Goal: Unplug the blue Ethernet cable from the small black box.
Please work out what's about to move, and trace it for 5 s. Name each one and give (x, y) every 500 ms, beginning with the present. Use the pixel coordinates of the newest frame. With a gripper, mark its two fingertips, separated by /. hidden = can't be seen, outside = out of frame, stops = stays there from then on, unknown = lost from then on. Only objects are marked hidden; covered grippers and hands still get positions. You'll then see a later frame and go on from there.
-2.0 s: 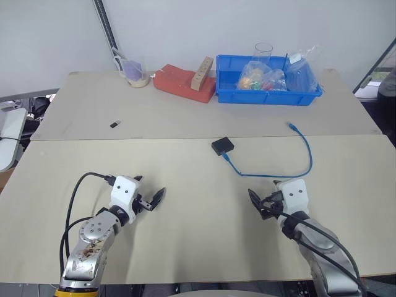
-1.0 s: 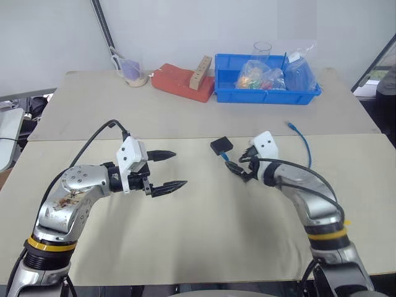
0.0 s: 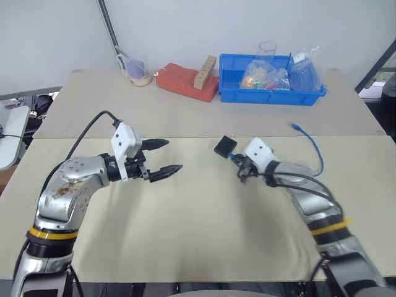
small black box: (225, 147) (201, 137) (199, 138) (196, 139) (197, 142) (198, 143) (199, 144) (199, 147) (202, 152) (204, 157) (200, 152)
blue Ethernet cable: (288, 161) (274, 146) (271, 146) (268, 145) (266, 149) (265, 150) (265, 152) (265, 155) (267, 158) (269, 161) (266, 158)
left gripper: (170, 142)/(183, 166) (200, 131)/(204, 149) (200, 137)/(204, 151) (200, 143)/(204, 152) (201, 147)/(204, 156) (202, 148)/(205, 157) (202, 149)/(206, 158) (203, 152)/(206, 161) (205, 156)/(208, 165) (208, 161)/(210, 170) (204, 157)/(207, 166)
right gripper: (231, 159)/(235, 156) (217, 139)/(217, 145) (216, 139)/(216, 156) (215, 140)/(215, 167) (212, 151)/(214, 153) (208, 157)/(211, 144) (208, 154)/(210, 145) (210, 155)/(211, 151) (213, 160)/(213, 156) (216, 165)/(216, 161) (211, 161)/(212, 155)

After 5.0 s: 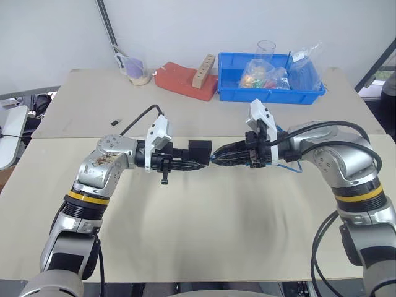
small black box: (200, 152) (200, 153) (199, 154) (200, 155) (200, 155) (200, 156) (198, 157) (191, 157) (184, 157) (154, 145) (152, 153)
blue Ethernet cable: (266, 158) (266, 158) (265, 158) (265, 158) (265, 158) (265, 158) (266, 160) (274, 162) (282, 163) (282, 166) (284, 168)
left gripper: (204, 157)/(207, 166) (203, 158)/(206, 167) (203, 158)/(206, 167) (203, 159)/(206, 168) (203, 160)/(206, 168) (203, 160)/(206, 169) (202, 161)/(205, 170) (196, 161)/(199, 169) (189, 160)/(192, 168) (158, 147)/(164, 152) (153, 151)/(160, 155)
right gripper: (211, 161)/(212, 155) (210, 163)/(213, 152) (210, 163)/(212, 152) (211, 165)/(212, 154) (211, 166)/(212, 155) (211, 167)/(212, 158) (212, 167)/(213, 162) (219, 175)/(221, 168) (226, 183)/(230, 173) (203, 172)/(211, 146) (204, 165)/(217, 142)

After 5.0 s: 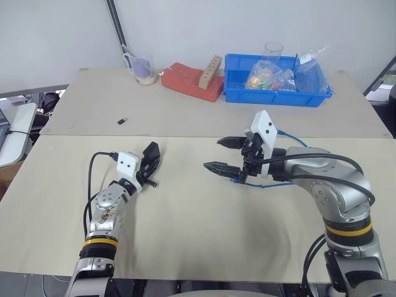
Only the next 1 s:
small black box: (152, 153) (155, 165) (153, 168)
left gripper: (153, 151)/(160, 155) (145, 155)/(165, 165) (134, 165)/(152, 183)
right gripper: (204, 165)/(217, 142) (206, 163)/(220, 141) (220, 168)/(233, 146)

